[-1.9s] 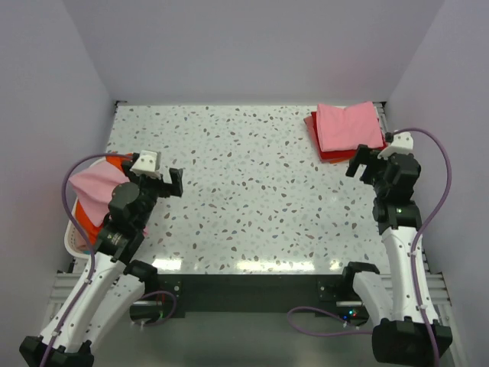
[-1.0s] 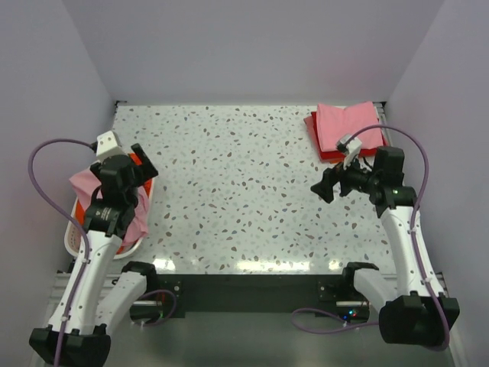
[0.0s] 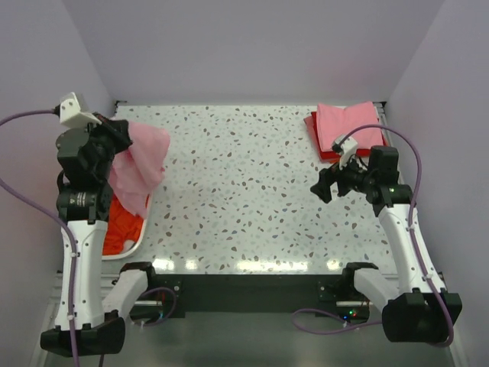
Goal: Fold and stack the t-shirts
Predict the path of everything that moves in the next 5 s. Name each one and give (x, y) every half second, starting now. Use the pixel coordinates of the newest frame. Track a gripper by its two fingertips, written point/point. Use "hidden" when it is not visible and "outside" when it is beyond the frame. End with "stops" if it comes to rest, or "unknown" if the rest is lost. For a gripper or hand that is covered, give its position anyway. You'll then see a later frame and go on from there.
pink t-shirt: (137, 164) (231, 152) (265, 203) (265, 203) (265, 203) (269, 202) (299, 193) (330, 173) (274, 205) (246, 224) (246, 224)
robot's left gripper: (126, 121)/(126, 121) (229, 107)/(229, 107) (230, 170)/(247, 174) (242, 211)/(253, 229) (246, 209)/(252, 223) (248, 215)/(248, 215) (272, 195)/(272, 195) (318, 186)/(318, 186) (195, 203)/(207, 204) (179, 195)/(205, 200) (194, 166)/(215, 170)
robot's right gripper: (311, 188)/(330, 173) (316, 185)/(337, 171) (316, 191)/(335, 175) (304, 219)/(307, 194) (300, 217)/(302, 198) (299, 201)/(299, 201) (325, 147)/(326, 146) (371, 68)/(372, 67) (212, 144)/(219, 127) (263, 155)/(274, 137) (306, 224)/(314, 211)

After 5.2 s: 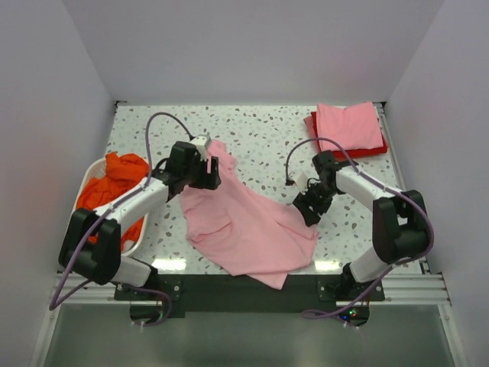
pink t-shirt: (246, 224) (246, 224) (251, 215) (255, 208) (254, 207) (255, 212) (257, 223) (258, 229) stops
robot's left gripper: (202, 178)/(220, 181) (206, 205)/(219, 204) (204, 219)/(214, 216) (198, 199)/(214, 196) (192, 155)/(202, 154) (194, 190)/(198, 190) (201, 218)/(205, 218) (178, 184)/(186, 182) (200, 167)/(210, 167) (220, 155)/(221, 155) (194, 154)/(206, 156)
robot's right gripper: (307, 225)/(314, 213) (311, 219)/(315, 211) (328, 178)/(328, 178) (326, 166)/(329, 163) (307, 180)/(310, 176) (282, 200)/(282, 199) (266, 205)/(266, 202) (271, 229)/(271, 229) (282, 195)/(284, 189) (283, 196)/(286, 190) (286, 196)/(289, 190)

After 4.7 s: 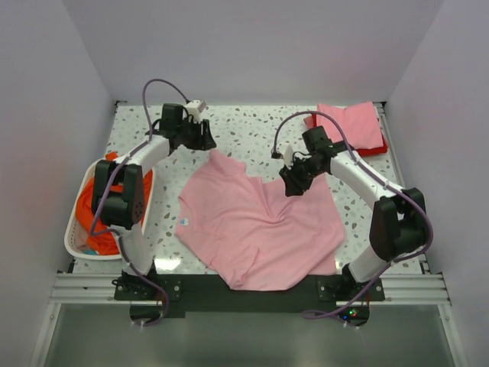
pink t-shirt: (259, 226) (259, 226) (259, 226) (259, 226) (260, 221) (261, 219) (261, 219) (261, 219) (258, 218) stops
robot's left gripper: (206, 144)/(216, 145) (191, 165)/(204, 166) (197, 171)/(199, 171) (197, 175)/(197, 175) (191, 179)/(191, 179) (184, 174)/(193, 174) (194, 154)/(204, 154) (204, 151)/(207, 151) (198, 148)/(198, 148) (197, 143)/(197, 143) (198, 143)/(198, 143)
robot's right gripper: (286, 195)/(289, 189) (278, 191)/(283, 184) (248, 174)/(254, 169) (238, 167)/(243, 166) (245, 156)/(245, 156) (249, 153)/(256, 150) (253, 165)/(257, 159) (287, 166)/(292, 161) (330, 176)/(338, 173) (326, 170)/(334, 170) (322, 165)/(329, 166)

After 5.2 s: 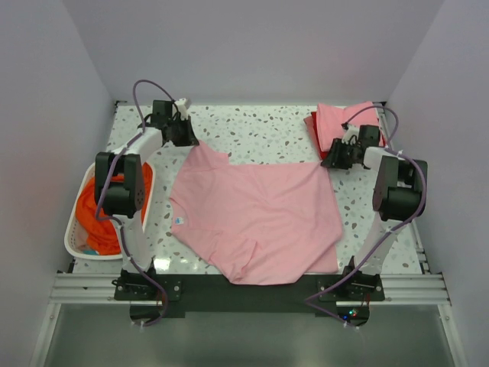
pink t-shirt: (256, 216) (256, 216) (261, 207) (254, 127) (235, 124) (244, 176) (252, 216) (257, 207) (258, 208) (258, 212) (258, 213)
robot's left gripper: (198, 143)/(198, 143) (198, 143)/(198, 143) (194, 133)/(194, 133) (161, 74)/(161, 74) (50, 51)/(50, 51) (120, 70)/(120, 70) (192, 141)/(192, 141) (192, 126)/(192, 126) (194, 134)/(194, 134) (193, 146)/(193, 146) (193, 153)/(193, 153)
robot's right gripper: (321, 164)/(327, 165) (324, 168)/(324, 168) (335, 145)/(335, 145) (364, 88)/(364, 88) (434, 64)/(435, 63) (378, 98)/(378, 98) (330, 150)/(331, 150) (330, 136)/(330, 136) (330, 146)/(330, 146) (330, 149)/(330, 149) (334, 151)/(334, 151)

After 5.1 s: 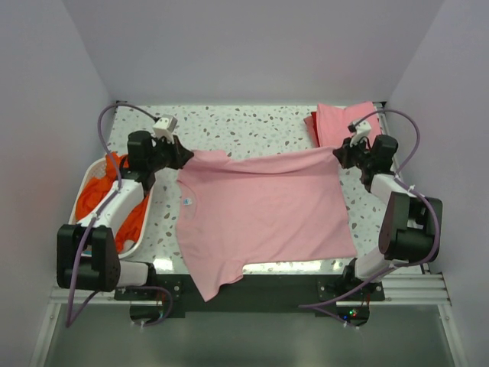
robot's left gripper: (193, 154)/(193, 154) (196, 163)/(196, 163) (199, 170)/(199, 170) (201, 176)/(201, 176) (202, 182)/(202, 182) (200, 196)/(210, 198) (196, 183)/(210, 186) (194, 187)/(208, 191) (195, 187)/(208, 191) (195, 187)/(208, 191) (199, 189)/(212, 193)
robot's right gripper: (334, 151)/(334, 151) (334, 156)/(334, 156) (334, 159)/(334, 159) (344, 170)/(353, 165) (339, 168)/(345, 164) (334, 170)/(340, 167) (331, 169)/(337, 167) (328, 170)/(334, 167) (330, 169)/(330, 169) (332, 178)/(332, 178) (335, 186)/(335, 186)

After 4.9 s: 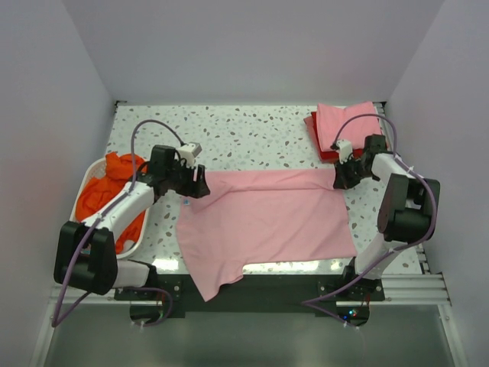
robot's left gripper: (196, 188)/(210, 192) (211, 178)/(223, 183) (220, 186)/(221, 186) (222, 188)/(222, 188) (223, 202)/(224, 202) (225, 212)/(229, 214) (203, 190)/(208, 191) (208, 192)/(214, 194) (214, 197)/(214, 197) (221, 213)/(225, 215) (190, 172)/(200, 171)
robot's right gripper: (334, 186)/(334, 186) (335, 186)/(335, 185) (334, 185)/(335, 185) (335, 185)/(335, 185) (336, 188)/(339, 186) (339, 186)/(341, 184) (317, 185)/(319, 183) (317, 186)/(319, 184) (317, 186)/(319, 184) (318, 185)/(319, 183) (332, 170)/(338, 168)

